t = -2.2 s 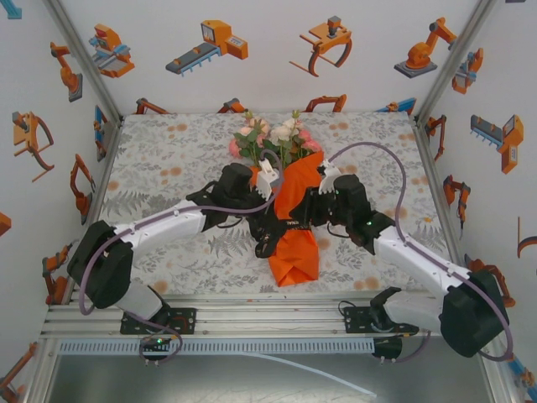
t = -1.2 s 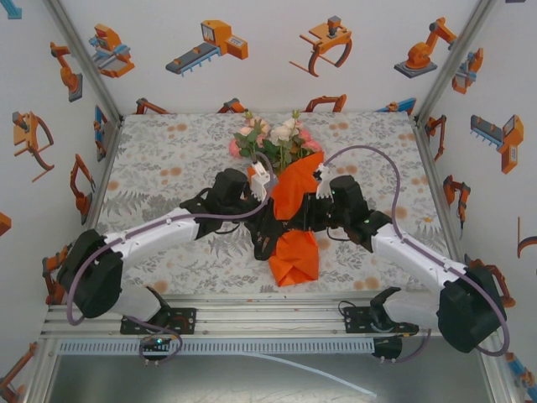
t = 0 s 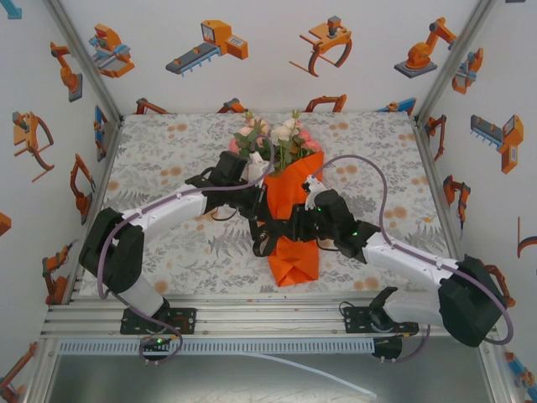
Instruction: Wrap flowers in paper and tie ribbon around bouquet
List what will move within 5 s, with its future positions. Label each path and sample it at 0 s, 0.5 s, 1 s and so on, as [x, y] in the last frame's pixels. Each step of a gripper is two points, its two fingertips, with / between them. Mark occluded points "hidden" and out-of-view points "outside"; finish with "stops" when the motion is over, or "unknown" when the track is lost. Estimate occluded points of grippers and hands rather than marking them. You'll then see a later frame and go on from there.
black ribbon: [268, 232] [269, 229] [269, 229] [268, 229] [270, 229] [274, 229] stops
robot's left gripper: [275, 207]/[275, 207] [278, 198]/[278, 198] [277, 197]/[277, 197] [275, 197]/[275, 197] [274, 198]/[274, 198] [271, 196]/[271, 196] [272, 197]/[272, 197] [283, 205]/[283, 205] [285, 214]/[285, 214] [284, 209]/[284, 209] [285, 208]/[285, 208]
robot's right gripper: [283, 217]/[291, 216] [283, 223]/[292, 216] [288, 220]/[293, 219] [282, 219]/[288, 222] [283, 216]/[284, 217] [290, 218]/[290, 218] [298, 225]/[298, 225] [281, 237]/[281, 237] [292, 221]/[292, 221] [282, 226]/[286, 222] [284, 220]/[290, 213]

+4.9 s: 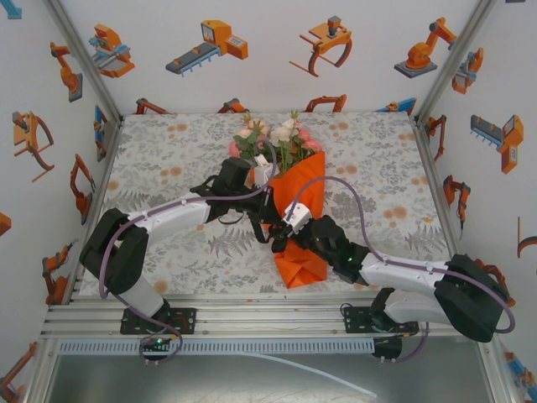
robot's left gripper: [285, 208]/[285, 208] [288, 207]/[288, 207] [280, 203]/[285, 205] [284, 201]/[289, 202] [283, 210]/[288, 211] [275, 210]/[281, 211] [274, 210]/[279, 211] [275, 213]/[280, 215] [280, 222]/[281, 223] [281, 221]/[281, 221] [283, 211]/[283, 211]
robot's right gripper: [283, 221]/[290, 214] [277, 223]/[283, 215] [283, 213]/[283, 213] [282, 214]/[282, 214] [283, 222]/[284, 220] [282, 226]/[291, 217] [292, 232]/[299, 228] [291, 232]/[294, 230] [290, 227]/[290, 227] [287, 224]/[287, 224] [282, 221]/[284, 219]

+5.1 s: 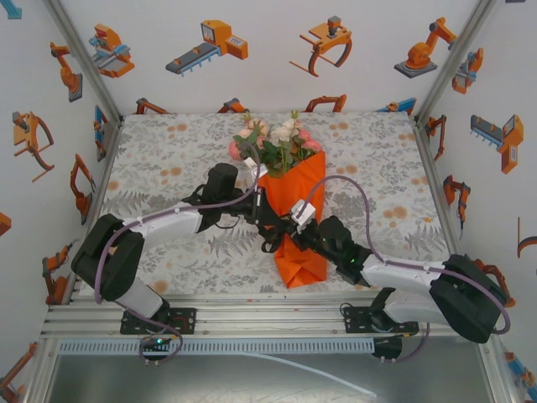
robot's left gripper: [282, 209]/[282, 209] [282, 208]/[282, 208] [281, 209]/[281, 209] [271, 207]/[278, 208] [277, 199]/[281, 199] [280, 212]/[285, 213] [282, 217]/[286, 218] [285, 214]/[285, 214] [282, 200]/[282, 200] stops
robot's right gripper: [281, 221]/[285, 217] [280, 216]/[285, 211] [280, 210]/[283, 208] [281, 211]/[281, 211] [281, 214]/[281, 214] [281, 214]/[281, 214] [281, 214]/[281, 214] [283, 217]/[283, 217] [284, 238]/[292, 229] [292, 206]/[303, 201] [285, 207]/[291, 205]

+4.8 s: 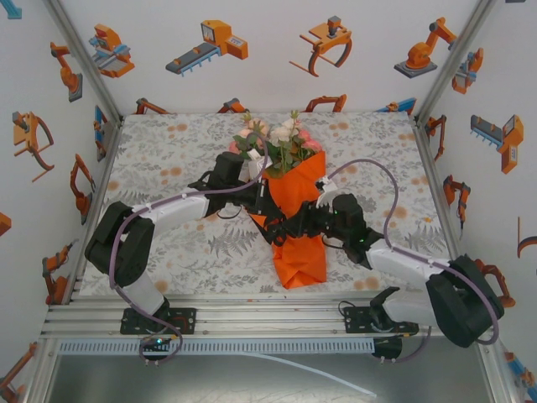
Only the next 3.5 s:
robot's left gripper: [282, 201]/[282, 201] [280, 200]/[282, 200] [267, 218]/[271, 217] [266, 227]/[274, 221] [269, 223]/[271, 222] [225, 225]/[225, 225] [208, 236]/[208, 236] [186, 214]/[200, 207]
robot's right gripper: [287, 210]/[297, 208] [286, 203]/[286, 203] [291, 196]/[291, 196] [291, 196]/[291, 196] [292, 196]/[292, 196] [324, 209]/[324, 209] [350, 222]/[350, 222] [352, 203]/[367, 209]

